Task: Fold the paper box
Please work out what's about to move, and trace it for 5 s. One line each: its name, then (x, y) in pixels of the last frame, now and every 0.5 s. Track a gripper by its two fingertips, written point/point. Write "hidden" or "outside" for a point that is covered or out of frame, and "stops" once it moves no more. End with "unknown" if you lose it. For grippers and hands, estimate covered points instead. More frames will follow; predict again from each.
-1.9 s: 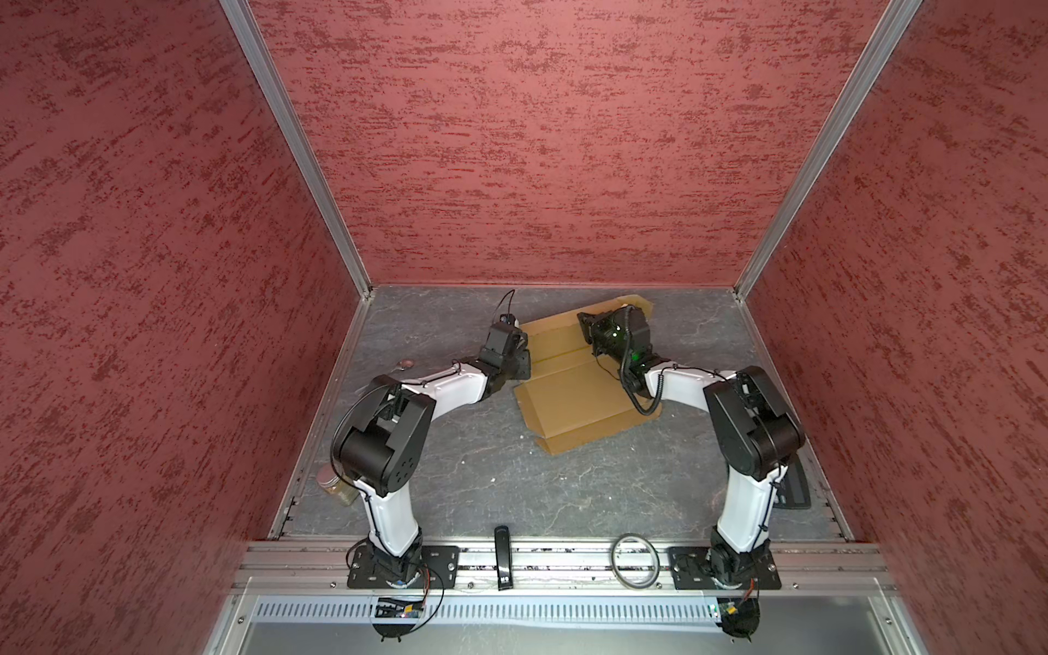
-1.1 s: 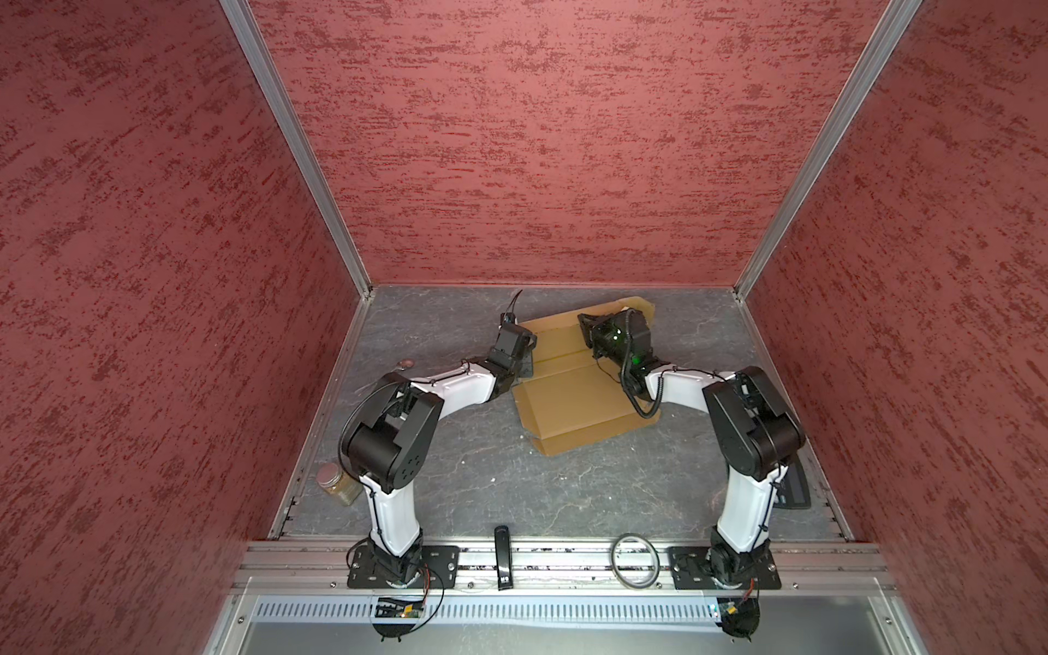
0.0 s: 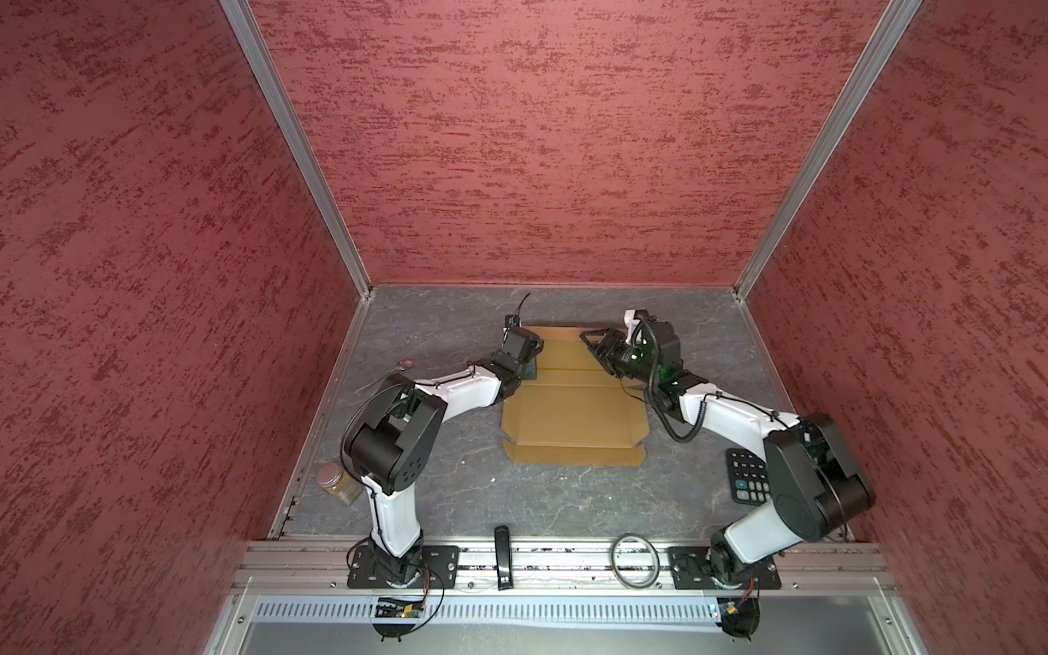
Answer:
robot's right gripper: (582, 334)/(589, 345) (583, 354)/(591, 359) (569, 321)/(570, 322) (566, 330)/(566, 330) (565, 331)/(566, 331) (566, 332)/(566, 332) (566, 332)/(566, 332) (567, 332)/(567, 332) (567, 330)/(567, 331) stops

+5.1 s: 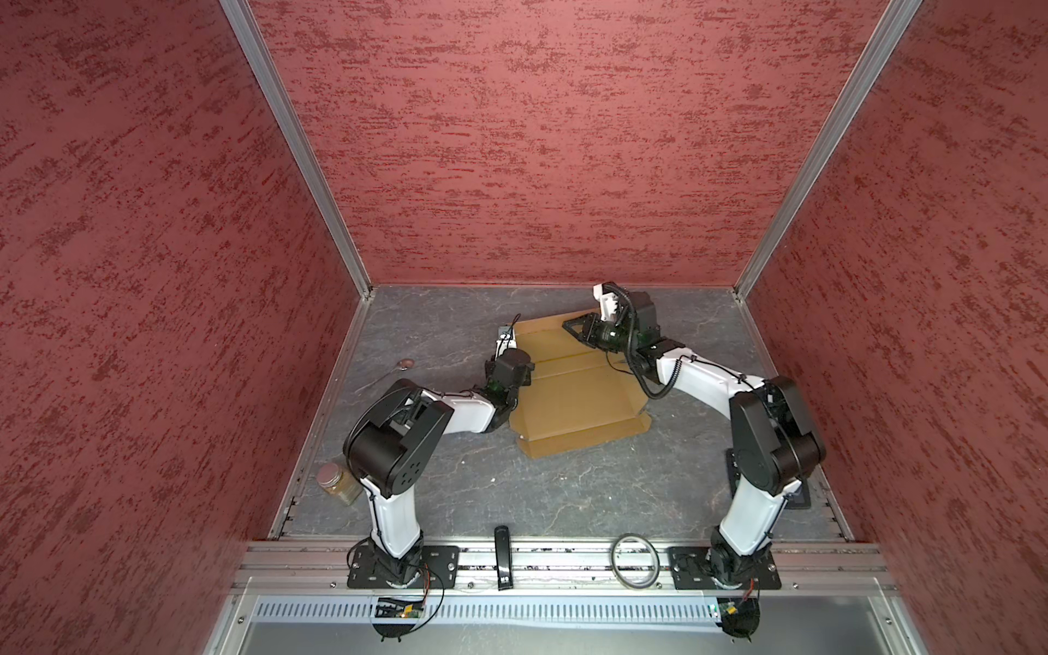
robot's right gripper: (565, 323)/(567, 324) (577, 315)/(579, 316) (609, 321)/(613, 323) (629, 318)/(639, 323) (620, 328)/(634, 335) (613, 323)/(626, 330) (611, 321)/(620, 327) (621, 327)/(637, 335) (638, 339)/(643, 342) (634, 361)/(642, 365) (629, 367)/(641, 372)

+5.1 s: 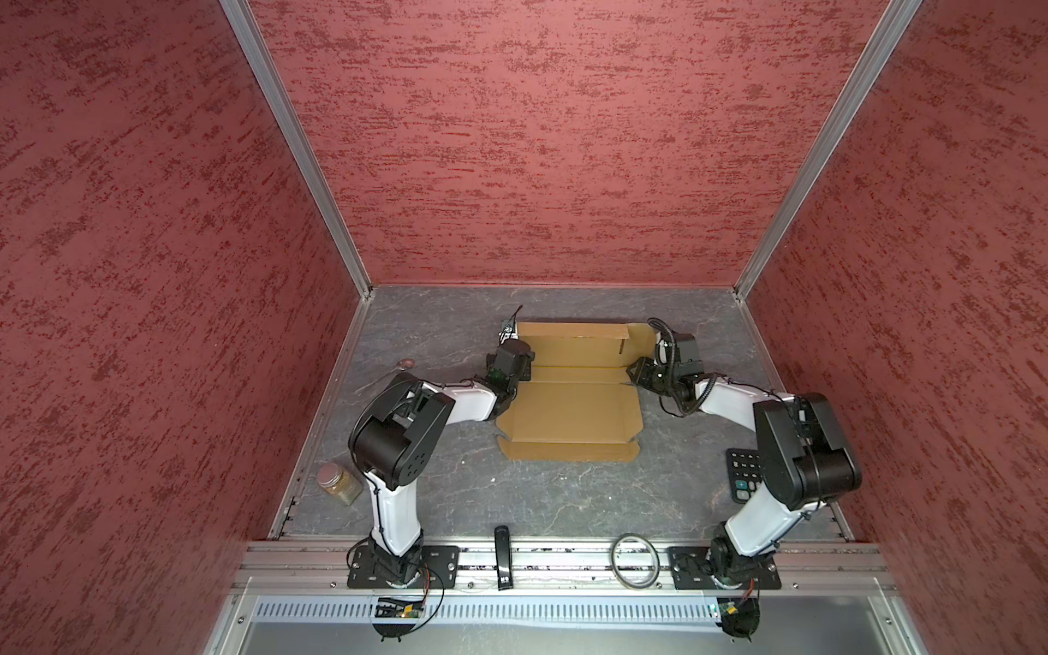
robot's right gripper: (628, 369)/(640, 374) (630, 369)/(642, 374) (620, 367)/(634, 372) (612, 365)/(627, 369) (612, 373)/(628, 377) (621, 374)/(637, 379) (621, 372)/(639, 377) (623, 372)/(642, 377) (617, 371)/(635, 375) (611, 367)/(627, 371) (603, 367)/(619, 369)

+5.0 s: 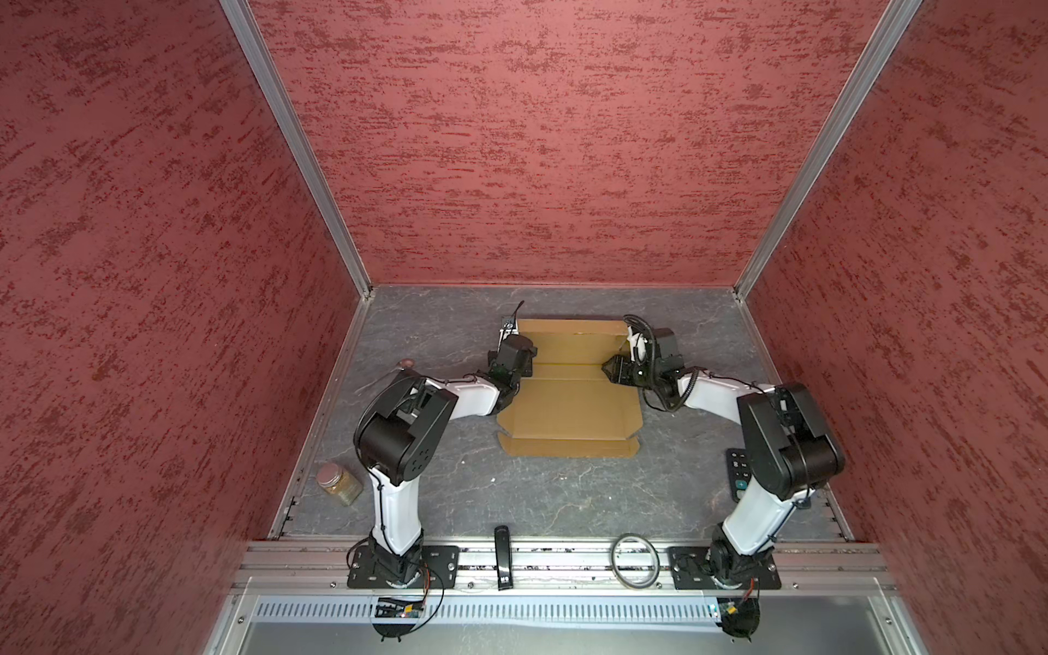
robot's right gripper: (603, 367)/(619, 369) (606, 362)/(624, 363) (641, 339)/(661, 341) (641, 353)/(659, 355) (639, 352)/(649, 353) (641, 351)/(645, 351) (638, 351)/(641, 351) (637, 353)/(652, 353) (644, 377)/(645, 377) (633, 405)/(633, 405) (638, 408)/(638, 408)

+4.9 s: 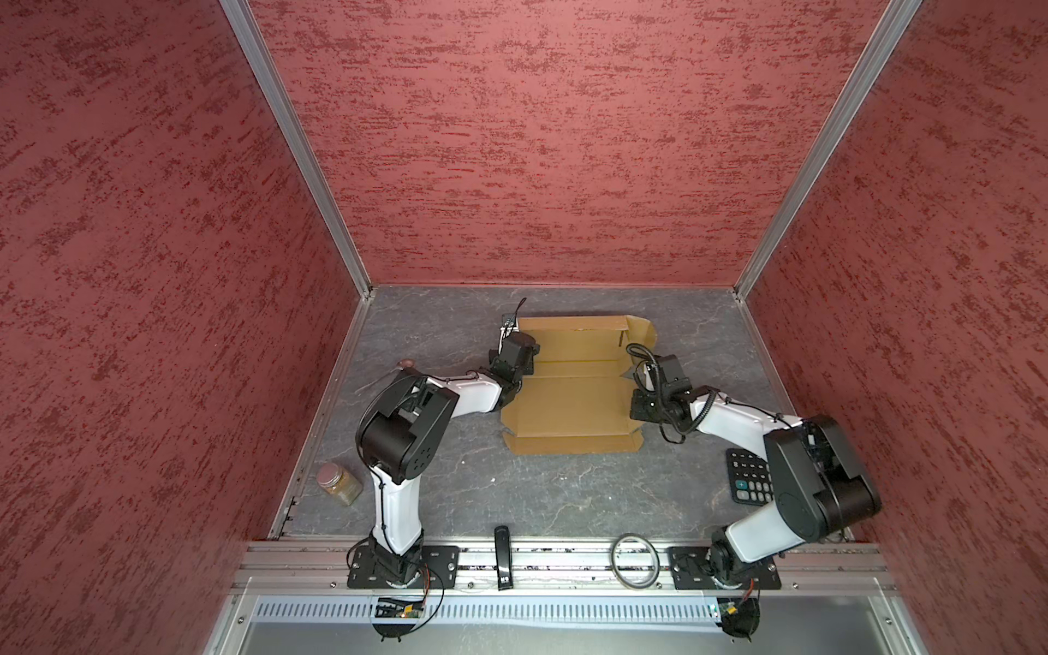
robot's right gripper: (638, 408)/(638, 408) (637, 410)/(638, 410) (637, 406)/(639, 406) (645, 354)/(655, 355) (646, 353)/(657, 354) (643, 355)/(650, 356) (640, 356)/(642, 356) (636, 357)/(638, 358) (631, 363)/(635, 364) stops

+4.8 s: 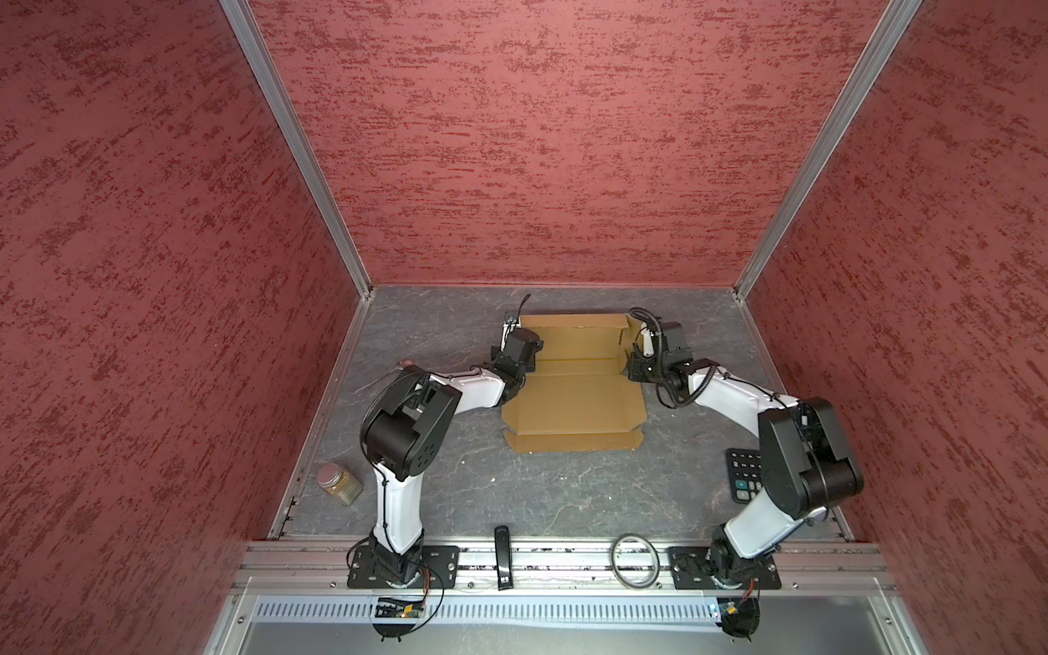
robot's right gripper: (628, 364)/(638, 365) (626, 359)/(646, 360) (661, 334)/(685, 337) (657, 338)/(678, 342) (649, 347)/(668, 348) (643, 347)/(661, 347) (634, 349)/(650, 347) (624, 340)/(638, 337) (618, 341)/(630, 337) stops

